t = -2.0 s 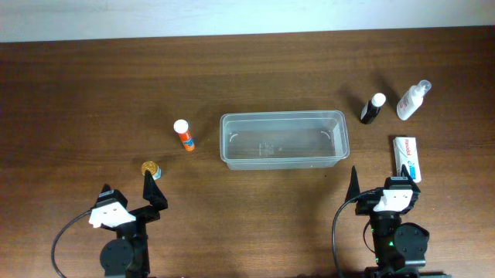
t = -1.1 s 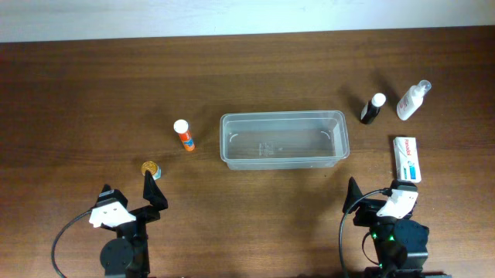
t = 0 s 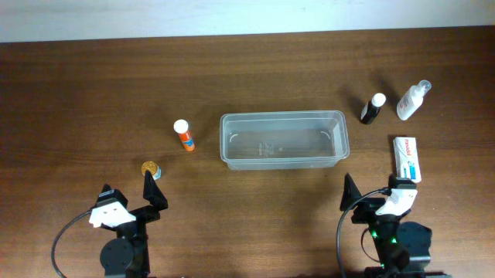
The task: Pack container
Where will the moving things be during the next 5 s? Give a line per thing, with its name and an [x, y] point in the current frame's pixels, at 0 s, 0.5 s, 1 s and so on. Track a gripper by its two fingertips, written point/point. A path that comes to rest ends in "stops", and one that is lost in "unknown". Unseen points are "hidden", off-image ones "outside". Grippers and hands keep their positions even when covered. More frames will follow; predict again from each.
robot's right gripper: [347, 174]/[384, 175] [359, 164]/[403, 160] [423, 135]/[475, 148] [426, 146]/[466, 164] [409, 150]/[445, 159] [399, 160]/[433, 164] [387, 157]/[421, 155] [389, 158]/[421, 157] [392, 157]/[410, 157] [394, 159]/[407, 159] [397, 152]/[410, 153]

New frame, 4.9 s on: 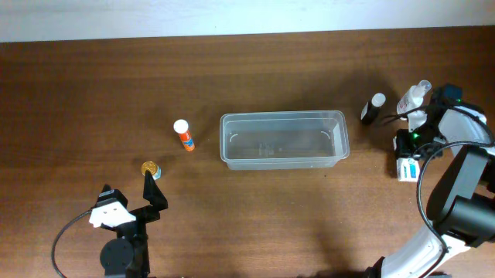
white Panadol box: [407, 158] [422, 134] [375, 104] [305, 127] [291, 142] [292, 143] [292, 143] [292, 144] [291, 144] [288, 144] [279, 145]
robot's right gripper: [396, 155]/[409, 156] [411, 125]/[425, 126] [358, 98]/[372, 96] [292, 113]/[308, 110] [272, 124]/[287, 122] [283, 126]/[299, 124] [283, 133]/[300, 131] [279, 136]/[298, 133] [275, 138]/[294, 135] [274, 145]/[291, 142] [268, 147]/[282, 145]

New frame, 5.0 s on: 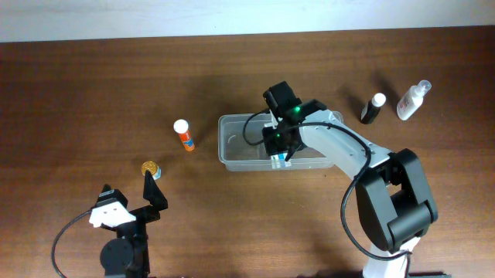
white Panadol box: [279, 145] [268, 144] stops
dark bottle with white cap: [373, 109] [373, 109] [373, 109] hidden [373, 109] [373, 109] [373, 109] [373, 109] [373, 109] [376, 109] [383, 109]
robot's right gripper: [268, 147]/[282, 145] [258, 144]/[272, 142] [259, 144]/[272, 142] [278, 123]/[297, 122] [372, 101]/[414, 105] [357, 96]/[394, 104] [351, 97]/[384, 107] [357, 103]/[384, 111] [369, 103]/[380, 107] [371, 104]/[377, 106] [378, 101]/[385, 103]

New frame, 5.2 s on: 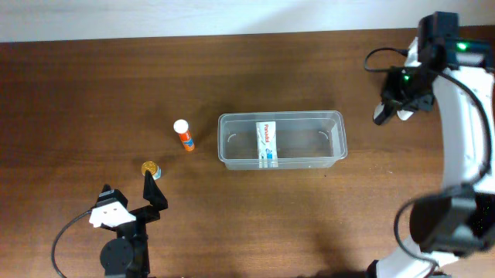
dark bottle with white cap: [386, 109] [344, 114] [307, 126] [291, 136] [291, 137] [290, 138] stops
robot's right gripper: [384, 100]/[392, 103] [338, 105]/[346, 105] [295, 120]/[303, 120] [285, 130]/[293, 128] [284, 133]/[291, 132] [282, 135]/[291, 134] [280, 133]/[292, 132] [314, 93]/[335, 93] [398, 75]/[437, 80] [406, 80]/[444, 85] [395, 94]/[425, 96]

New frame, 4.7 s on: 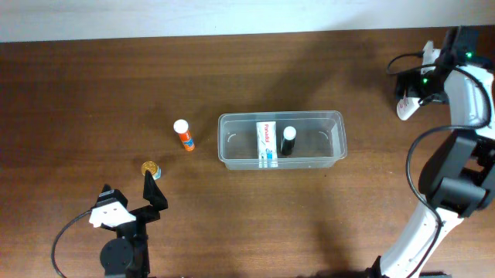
white spray bottle: [412, 100] [412, 100] [414, 100] [422, 92] [374, 97] [317, 113] [313, 121] [309, 130] stops
robot's right gripper: [395, 92]/[430, 96] [401, 94]/[419, 96] [406, 99]/[413, 100] [417, 84]/[425, 86] [366, 90]/[374, 90] [310, 107]/[318, 107] [306, 124]/[314, 123] [301, 127]/[309, 126] stops

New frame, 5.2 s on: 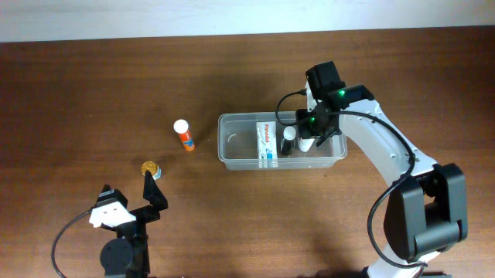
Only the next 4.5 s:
robot's right gripper: [302, 130]/[311, 130] [302, 130]/[311, 130] [301, 130]/[310, 130] [299, 131]/[310, 130] [297, 128]/[314, 127] [311, 97]/[352, 94] [429, 97]/[475, 117] [453, 109]/outside stops

